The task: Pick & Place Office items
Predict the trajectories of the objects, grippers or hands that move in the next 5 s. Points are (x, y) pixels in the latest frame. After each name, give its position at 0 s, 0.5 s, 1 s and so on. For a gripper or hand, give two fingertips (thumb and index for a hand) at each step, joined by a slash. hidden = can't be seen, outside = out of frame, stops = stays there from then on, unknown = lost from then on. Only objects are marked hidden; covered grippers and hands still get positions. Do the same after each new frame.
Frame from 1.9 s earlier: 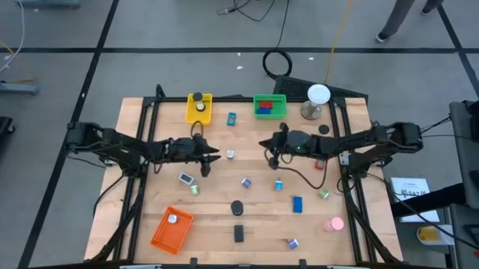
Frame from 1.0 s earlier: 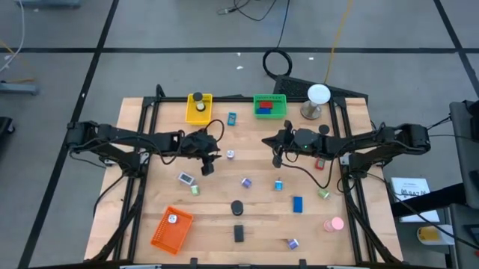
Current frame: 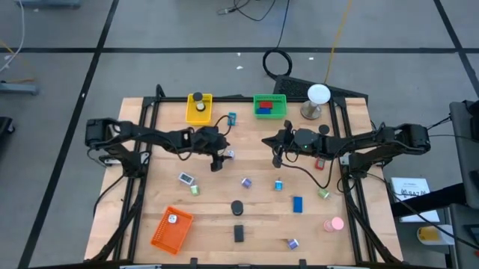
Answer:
small white round stamp: (231, 155) (231, 155) (230, 154) (229, 153) (210, 168) (187, 198) (181, 214) (181, 221) stops
robot's left gripper: (230, 145)/(232, 157) (234, 145)/(234, 157) (232, 149)/(232, 156) (232, 149)/(232, 155) (213, 163)/(212, 170) (187, 197)/(186, 204) (182, 220)/(180, 228) (185, 218)/(184, 225) (186, 220)/(184, 228) stops

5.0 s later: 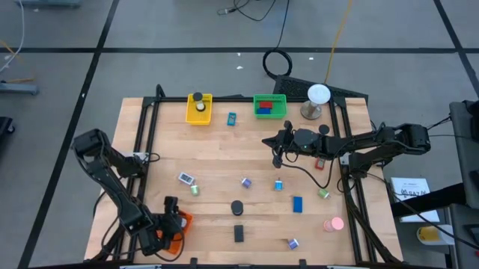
robot's left gripper: (186, 216)/(184, 229) (185, 217)/(183, 227) (182, 218)/(180, 228) (190, 201)/(190, 204) (207, 182)/(207, 182) (214, 160)/(215, 161) stops
robot's right gripper: (262, 141)/(262, 141) (262, 141)/(262, 141) (262, 141)/(262, 141) (262, 141)/(262, 141) (262, 141)/(262, 141) (262, 148)/(262, 148) (284, 161)/(284, 161) (321, 154)/(322, 153) (329, 154)/(329, 154) (326, 162)/(326, 162) (319, 161)/(319, 161)

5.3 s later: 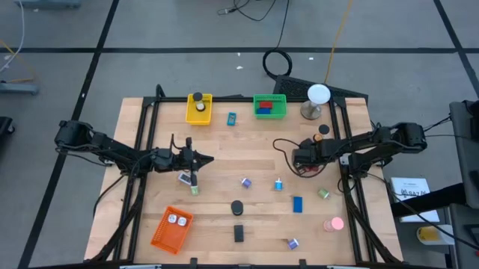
human hand: outside outside outside outside outside outside (51, 83)/(59, 87) (66, 106)/(74, 107) outside outside outside
robot's right gripper: (310, 159)/(310, 159) (301, 162)/(303, 159) (304, 170)/(307, 160) (309, 171)/(310, 161) (305, 171)/(307, 162) (303, 168)/(305, 162) (274, 152)/(276, 145) (266, 151)/(267, 143) (263, 144)/(266, 135) (266, 140)/(267, 138) (271, 148)/(273, 142)

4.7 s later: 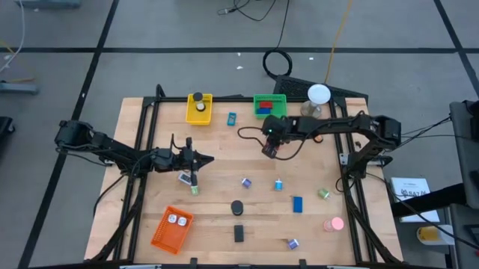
robot's right gripper: (267, 141)/(267, 140) (267, 149)/(271, 140) (269, 149)/(273, 141) (270, 149)/(272, 142) (272, 148)/(274, 143) (266, 120)/(268, 115) (265, 110)/(266, 104) (261, 114)/(262, 108) (261, 115)/(262, 108) (257, 111)/(257, 110) (263, 130)/(263, 130)

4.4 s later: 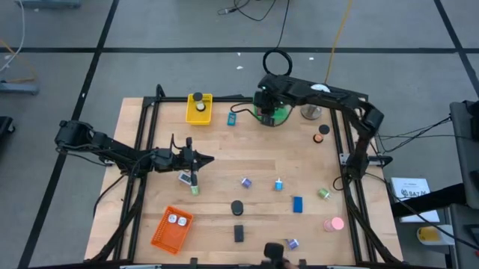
small green bottle with white cap: (195, 190) hidden hidden hidden hidden hidden hidden hidden hidden (211, 154) (219, 154)
robot's left gripper: (214, 158)/(215, 159) (214, 158)/(215, 159) (215, 159)/(215, 160) (217, 175)/(217, 176) (200, 188)/(199, 192) (196, 185)/(195, 199) (195, 186)/(197, 199) (196, 187)/(197, 194) (203, 158)/(205, 165) (211, 148)/(212, 154) (220, 154)/(222, 159)
robot's right gripper: (259, 110)/(259, 108) (261, 126)/(261, 126) (267, 140)/(267, 139) (267, 143)/(267, 143) (267, 143)/(267, 143) (267, 143)/(267, 143) (267, 143)/(267, 143) (267, 143)/(267, 143) (267, 143)/(267, 143) (267, 143)/(267, 143) (256, 155)/(256, 152)

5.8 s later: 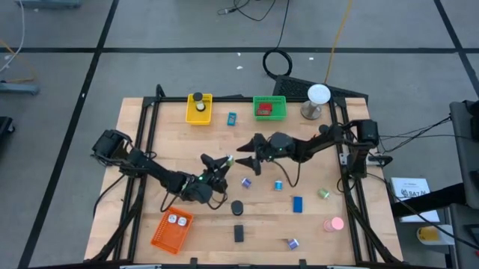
robot's right gripper: (236, 160)/(237, 150) (230, 158)/(233, 148) (230, 157)/(233, 150) (227, 157)/(231, 148) (225, 161)/(227, 155) (223, 158)/(225, 154) (229, 155)/(230, 150) (221, 159)/(222, 153) (221, 162)/(222, 156) stops

